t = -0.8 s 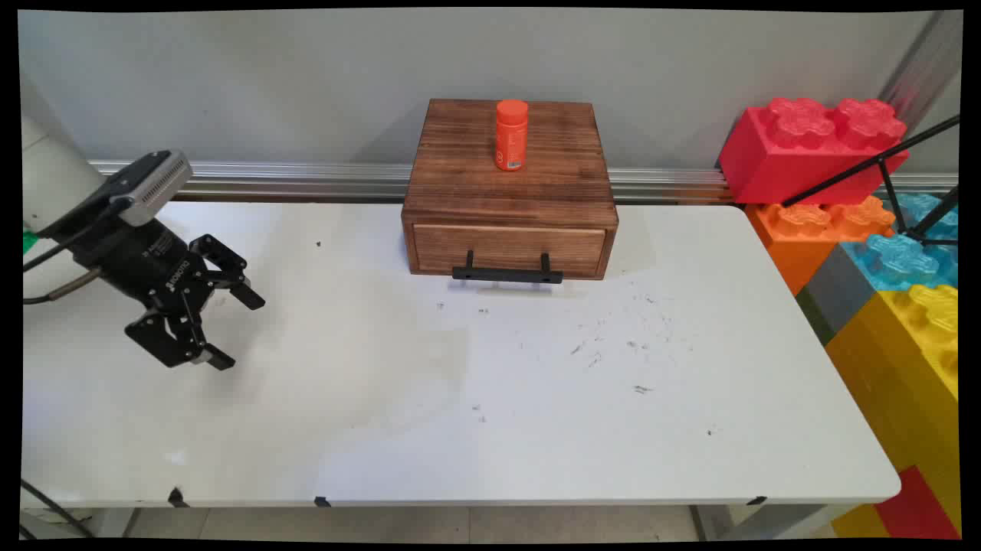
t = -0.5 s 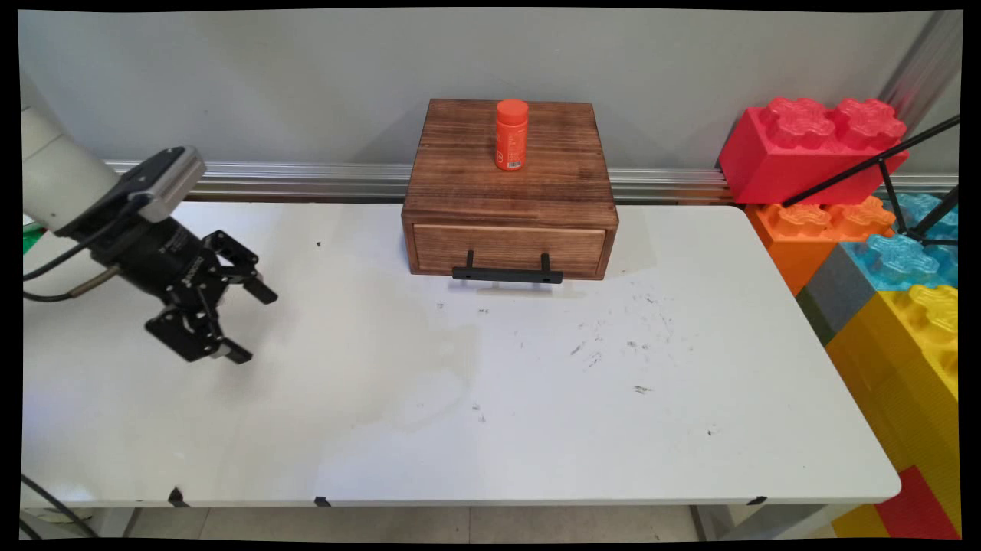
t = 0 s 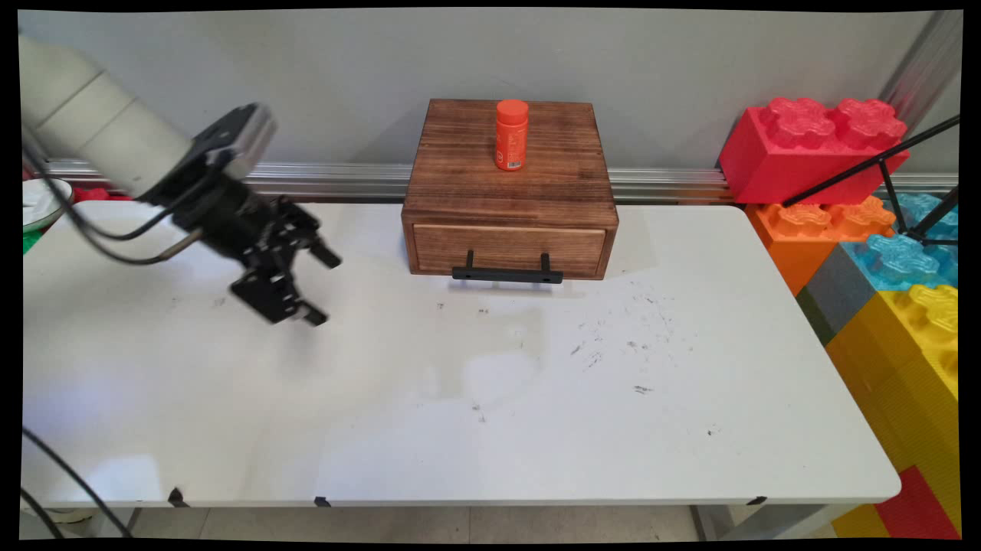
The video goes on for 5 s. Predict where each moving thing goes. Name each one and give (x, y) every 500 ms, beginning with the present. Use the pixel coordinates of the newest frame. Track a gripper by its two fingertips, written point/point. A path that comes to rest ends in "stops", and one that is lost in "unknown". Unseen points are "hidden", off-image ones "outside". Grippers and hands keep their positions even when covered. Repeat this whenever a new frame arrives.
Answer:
black robot gripper: (337, 262)/(323, 320) (421, 226)/(418, 278) (465, 219)/(464, 269) (492, 226)/(491, 274) (505, 240)/(504, 286) (510, 251)/(510, 298) (508, 259)/(507, 307) (509, 265)/(509, 313) (511, 269)/(513, 318) stops

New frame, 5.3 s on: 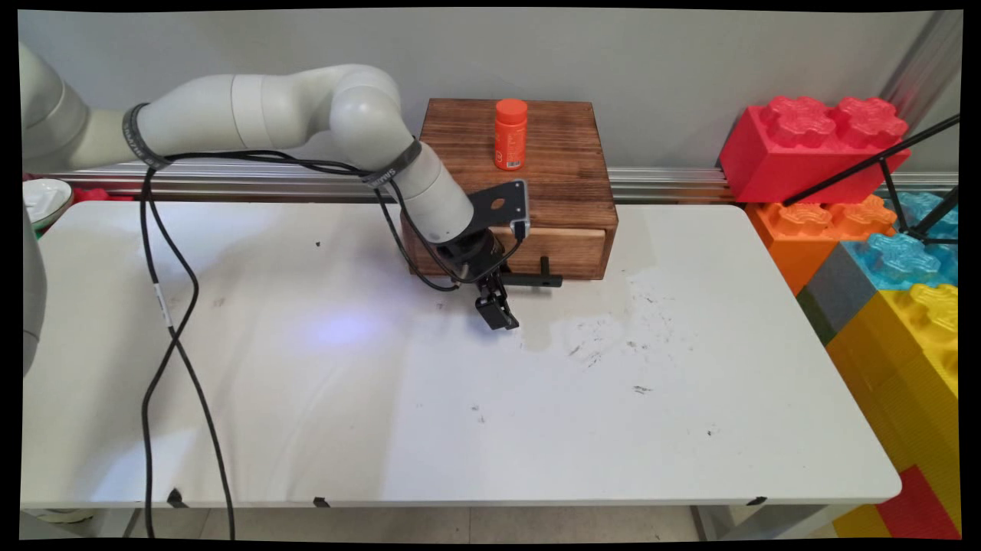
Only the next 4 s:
wooden drawer with black handle: (509, 253) (509, 259) (510, 269) (510, 281) (510, 290) (510, 297) (511, 306) (512, 315) (512, 319)
small blue box: hidden hidden (510, 219) (512, 234) (510, 246) (510, 258) (510, 270) (510, 282) (510, 287)
orange and black toy: hidden hidden (520, 245) (520, 265) (520, 281) (520, 295) (520, 310) (520, 325) (520, 331)
black robot gripper: (510, 275)/(515, 326) (509, 288)/(515, 340) (507, 309)/(513, 364) (505, 335)/(510, 392) (502, 353)/(505, 415) (499, 373)/(502, 438) (498, 393)/(501, 461) (498, 413)/(501, 485) (497, 420)/(500, 492)

